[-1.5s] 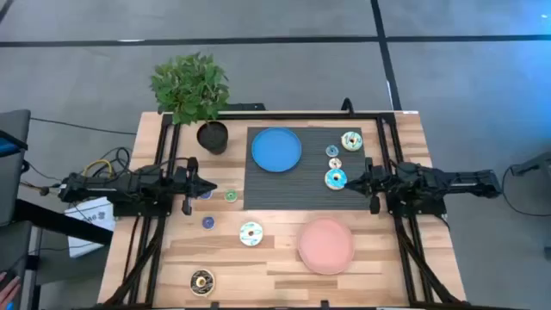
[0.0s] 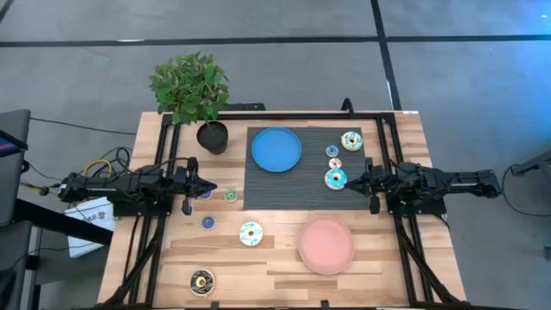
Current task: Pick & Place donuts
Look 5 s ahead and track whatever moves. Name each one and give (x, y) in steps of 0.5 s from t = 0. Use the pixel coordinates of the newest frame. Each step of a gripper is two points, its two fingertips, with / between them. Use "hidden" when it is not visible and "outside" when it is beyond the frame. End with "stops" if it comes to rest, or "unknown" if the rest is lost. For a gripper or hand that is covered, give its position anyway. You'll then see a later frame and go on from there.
robot's left gripper: (217, 187)/(217, 187) (217, 187)/(217, 187) (217, 179)/(217, 180) (217, 177)/(217, 177) (217, 184)/(217, 184) (217, 181)/(217, 181) (217, 190)/(217, 191) (209, 185)/(209, 185) (214, 186)/(214, 186) (215, 211)/(215, 211) (212, 210)/(213, 211)

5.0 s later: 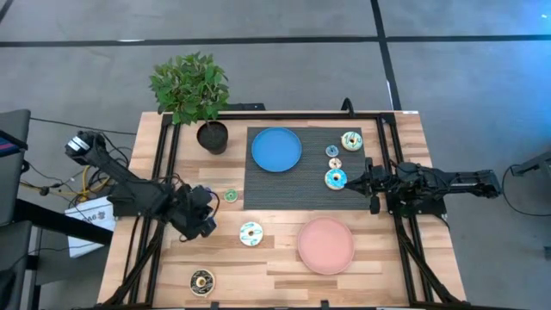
robot's left gripper: (212, 210)/(213, 211) (204, 213)/(212, 224) (202, 213)/(214, 228) (197, 207)/(209, 222) (201, 210)/(213, 224) (201, 211)/(212, 225) (203, 212)/(214, 227) (201, 215)/(213, 229) (200, 218)/(212, 230) (202, 220)/(212, 230) (208, 218)/(217, 228)

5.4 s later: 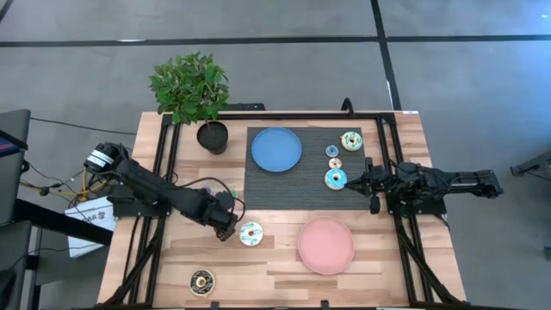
small purple donut: hidden hidden hidden hidden hidden hidden hidden hidden (262, 165) (272, 154) (277, 143)
robot's left gripper: (218, 211)/(226, 222) (218, 208)/(227, 221) (218, 211)/(229, 226) (216, 212)/(227, 227) (216, 213)/(227, 225) (216, 213)/(224, 223) (215, 214)/(223, 223) (224, 206)/(231, 216) (256, 172)/(263, 182) (267, 156)/(275, 164) (273, 140)/(280, 148)

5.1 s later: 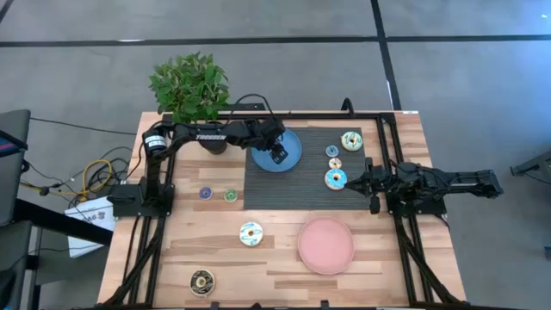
small purple donut: (277, 141) (278, 151) (278, 153) (278, 155) hidden (278, 155) stops
robot's left gripper: (273, 140)/(280, 148) (274, 148)/(281, 156) (275, 148)/(283, 157) (277, 142)/(289, 152) (294, 168)/(302, 178) (292, 192)/(292, 192) (267, 192)/(267, 192) (238, 195)/(238, 195) (231, 193)/(231, 193) stops
robot's right gripper: (344, 186)/(344, 186) (344, 186)/(344, 186) (344, 186)/(344, 186) (344, 186)/(344, 186) (344, 186)/(344, 186) (344, 186)/(344, 186) (344, 185)/(344, 185) (344, 176)/(344, 176) (340, 156)/(340, 156) (327, 144)/(327, 144) (351, 133)/(354, 132)

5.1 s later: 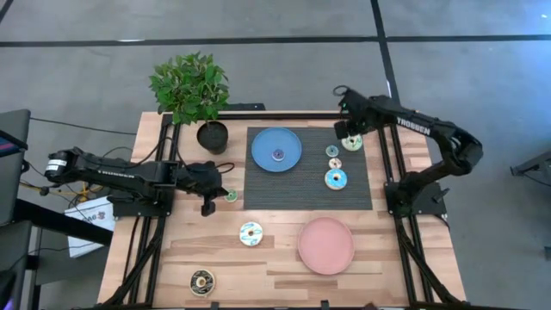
large pale green striped donut: (351, 141) (351, 141) (351, 141) (352, 140) (353, 140) (352, 140) (351, 138) (350, 135) (332, 188) hidden hidden
robot's right gripper: (353, 131)/(359, 130) (351, 138)/(363, 135) (352, 138)/(362, 136) (351, 138)/(361, 136) (352, 139)/(363, 137) (350, 142)/(359, 140) (350, 139)/(355, 137) (349, 135)/(354, 134) (330, 182)/(336, 181) (330, 242)/(336, 241) (341, 242)/(347, 242)

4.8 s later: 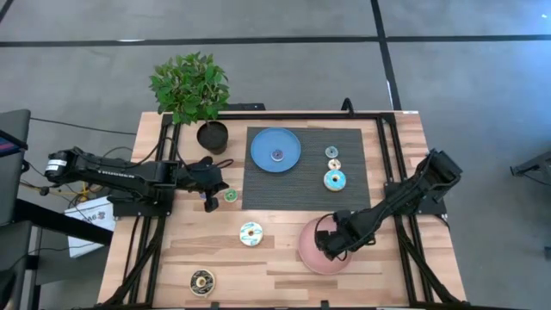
robot's left gripper: (229, 186)/(229, 186) (229, 186)/(229, 186) (229, 185)/(229, 185) (229, 185)/(229, 185) (231, 186)/(231, 186) (232, 191)/(232, 191) (234, 184)/(234, 184) (215, 185)/(215, 185) (205, 180)/(211, 183) (202, 173)/(213, 185) (203, 184)/(214, 196)
robot's right gripper: (338, 244)/(344, 243) (341, 242)/(348, 241) (339, 243)/(350, 242) (344, 240)/(358, 237) (331, 227)/(339, 223) (323, 214)/(323, 214) (333, 195)/(333, 195) (333, 189)/(333, 189) (333, 182)/(333, 182) stops

